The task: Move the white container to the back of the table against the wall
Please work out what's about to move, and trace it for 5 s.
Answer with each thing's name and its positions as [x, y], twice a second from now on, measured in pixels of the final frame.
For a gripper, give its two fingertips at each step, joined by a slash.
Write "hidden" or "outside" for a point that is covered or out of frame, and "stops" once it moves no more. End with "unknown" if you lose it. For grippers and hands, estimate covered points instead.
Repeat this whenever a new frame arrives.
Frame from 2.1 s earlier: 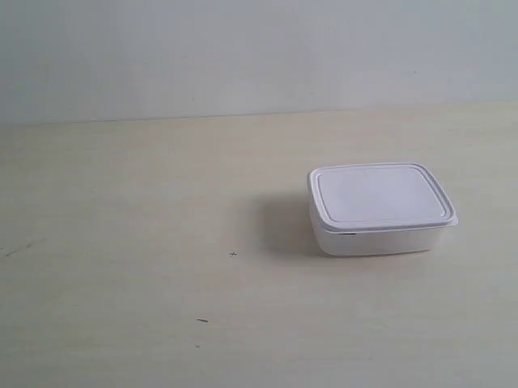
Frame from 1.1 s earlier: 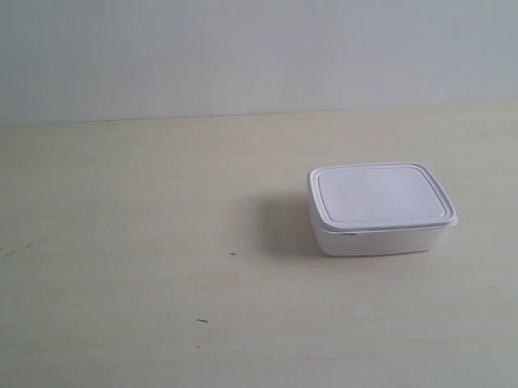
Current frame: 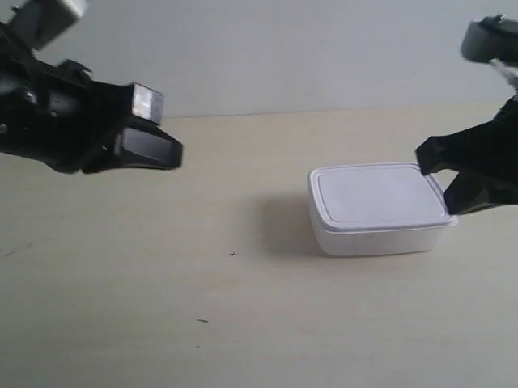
white lidded container: [381, 209] [381, 209] [381, 209] [379, 203] [377, 198] [374, 187] [369, 169] [367, 160] [368, 152] [366, 145] [365, 140]
robot's left gripper: [180, 156]/[181, 156] [291, 207]/[292, 207] [354, 261]/[355, 261] [367, 258]/[368, 258] [355, 241]/[356, 241] [354, 214]/[354, 214] [340, 194]/[340, 194] [336, 179]/[336, 179] [339, 171]/[340, 171] [336, 163]/[337, 163] [339, 155]/[339, 155]
robot's right gripper: [454, 204]/[454, 204] [470, 242]/[470, 242] [452, 272]/[452, 272] [444, 244]/[444, 244] [440, 245]/[441, 245] [422, 216]/[422, 216] [412, 198]/[412, 198] [409, 185]/[409, 185] [404, 179]/[404, 179] [402, 158]/[402, 158] [399, 164]/[399, 164]

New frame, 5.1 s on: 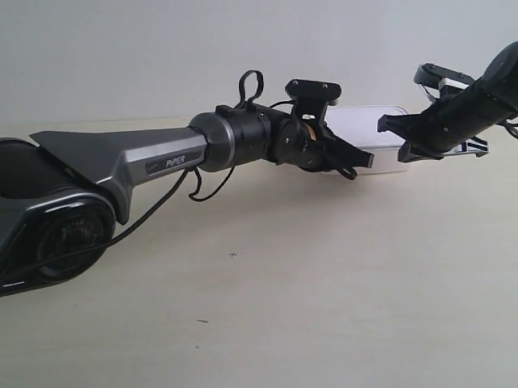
white lidded container: [365, 140] [364, 136] [364, 132] [361, 126] [356, 119] [351, 112] stops
robot's left gripper: [339, 157]/[339, 157] [330, 153]/[330, 153] [331, 149]/[331, 149] [329, 155]/[329, 155] [323, 163]/[323, 163] [321, 167]/[322, 167] [321, 167]/[322, 167] [321, 167]/[322, 167] [321, 168]/[321, 168] [342, 163]/[343, 163] [331, 144]/[331, 144]
robot's right gripper: [398, 159]/[398, 159] [397, 155]/[398, 155] [395, 164]/[395, 165] [373, 143]/[373, 143] [360, 138]/[360, 138] [354, 129]/[355, 129] [356, 130]/[357, 130] [357, 133]/[357, 133] [354, 132]/[354, 132] [359, 133]/[359, 133] [392, 108]/[392, 108]

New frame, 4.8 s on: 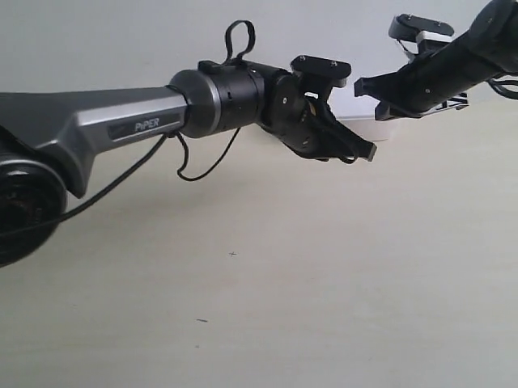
robot's left gripper: [338, 150]/[339, 150] [317, 139]/[318, 139] [163, 133]/[163, 133] outside outside outside outside outside outside outside outside
robot's right gripper: [376, 117]/[376, 118] [425, 105]/[426, 105] [515, 125]/[515, 125] outside outside outside outside outside outside outside outside

